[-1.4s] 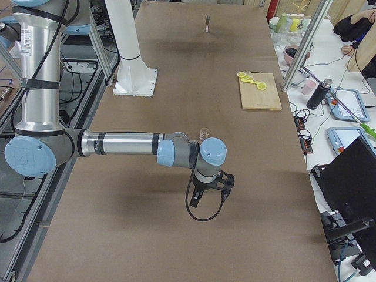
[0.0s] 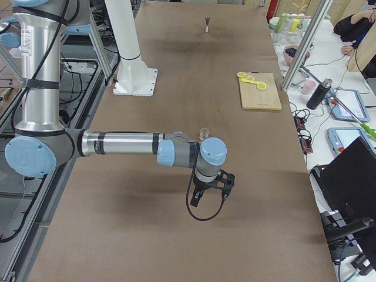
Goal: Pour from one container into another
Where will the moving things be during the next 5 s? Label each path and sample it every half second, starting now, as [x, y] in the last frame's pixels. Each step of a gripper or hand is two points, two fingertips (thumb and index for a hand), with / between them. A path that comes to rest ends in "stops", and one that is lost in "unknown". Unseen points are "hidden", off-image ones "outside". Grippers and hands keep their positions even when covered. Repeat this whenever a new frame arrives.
human hand on the left: [372, 17]/[375, 14] [372, 17]/[375, 14] [372, 17]/[375, 14] [372, 17]/[375, 15] [372, 17]/[375, 15] [372, 17]/[375, 15] [371, 17]/[374, 16] [372, 12]/[374, 9] [372, 7]/[374, 3] stops
robot's left gripper: outside/[202, 1] outside/[202, 1] outside/[201, 1] outside outside outside outside outside outside [188, 1]/[186, 5] [185, 12]/[184, 15]
robot's right gripper: [203, 184]/[195, 203] [203, 183]/[195, 202] [203, 183]/[195, 202] [203, 183]/[195, 202] [203, 183]/[195, 202] [204, 182]/[197, 201] [205, 181]/[198, 200] [205, 175]/[199, 193] [214, 156]/[212, 175] [220, 139]/[224, 158] [212, 127]/[220, 144]

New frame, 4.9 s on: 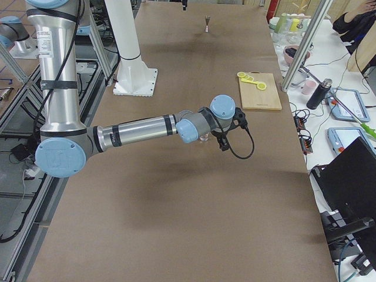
robot's left gripper: [186, 10]/[185, 13] [185, 16]/[183, 19] [187, 16]/[184, 20] [191, 16]/[189, 21] [193, 13]/[191, 19] [198, 12]/[195, 19] [200, 12]/[198, 19] [199, 13]/[197, 20] [197, 16]/[195, 22] [197, 19]/[195, 26] [199, 17]/[198, 23]
robot's right gripper: [214, 130]/[222, 146] [209, 127]/[220, 142] [207, 140]/[221, 151] [205, 147]/[222, 151] [207, 144]/[224, 145] [203, 140]/[219, 140] [199, 140]/[215, 140] [197, 141]/[213, 140] [197, 139]/[213, 139] [199, 138]/[214, 137] [200, 138]/[215, 137]

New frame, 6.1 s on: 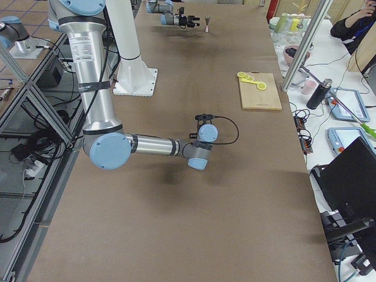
steel jigger: [207, 23] [207, 23] [207, 23] [207, 23] [207, 23] [208, 24] [208, 24] [208, 24] [212, 30] [216, 39] [220, 47]
human hand on the left: [371, 8]/[373, 3] [372, 8]/[373, 3] [372, 8]/[374, 3] [372, 8]/[374, 3] [372, 8]/[374, 3] [372, 8]/[374, 4] [372, 9]/[374, 4] [372, 9]/[374, 5] [373, 12]/[375, 8] [373, 14]/[375, 11] [373, 17]/[375, 14]
robot's left gripper: [201, 21]/[201, 26] [202, 23]/[203, 27] [204, 21]/[205, 25] [204, 23]/[206, 28] [207, 23]/[209, 28] [208, 24]/[210, 28] [210, 26]/[210, 27] [211, 26]/[211, 27] [214, 33]/[215, 34] [218, 41]/[218, 43] [222, 47]/[223, 50]
robot's right gripper: [195, 136]/[210, 135] [196, 137]/[208, 136] [201, 136]/[209, 135] [212, 133]/[220, 133] [222, 124]/[231, 124] [230, 111]/[240, 112] [232, 109]/[241, 110] [232, 105]/[241, 106] [232, 97]/[241, 98] [231, 91]/[241, 92] [230, 88]/[240, 89]

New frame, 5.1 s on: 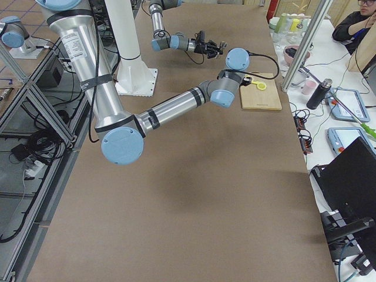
steel jigger: [221, 49] hidden hidden hidden hidden [220, 67] stops
robot's left gripper: [223, 50]/[223, 52] [227, 55]/[226, 57] [230, 57]/[229, 60] [231, 62]/[231, 64] [230, 64]/[229, 66] [225, 69]/[224, 71] [223, 69]/[222, 71] stops
robot's right gripper: [230, 86]/[240, 87] [224, 74]/[233, 75] [220, 69]/[229, 68] [222, 66]/[231, 65] [222, 68]/[231, 67] [226, 67]/[235, 66] [226, 67]/[235, 66] [222, 66]/[231, 65] stops

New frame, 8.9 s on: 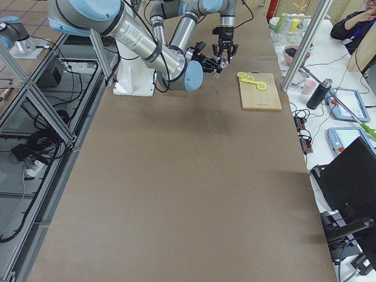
small clear glass cup: [224, 62] [226, 60] [229, 57] [230, 62] [230, 72] [230, 83] hidden hidden hidden hidden hidden
steel jigger: [219, 69] [219, 69] [219, 69] [219, 69] hidden hidden hidden hidden [218, 42] [216, 35] [215, 31]
robot's left gripper: [223, 71]/[221, 72] [223, 70]/[221, 72] [223, 71]/[221, 72] [223, 71]/[221, 72] [223, 70]/[221, 72] [223, 68]/[221, 70] [222, 61]/[220, 63] [224, 52]/[222, 54] [222, 46]/[221, 48] [220, 39]/[219, 41] [219, 32]/[218, 34]
robot's right gripper: [220, 65]/[228, 65] [221, 65]/[228, 65] [223, 62]/[231, 61] [226, 65]/[234, 64] [227, 74]/[236, 72] [226, 85]/[235, 83] [222, 95]/[231, 93] [219, 112]/[228, 111] [218, 119]/[227, 118] [211, 121]/[220, 122] [204, 118]/[212, 119]

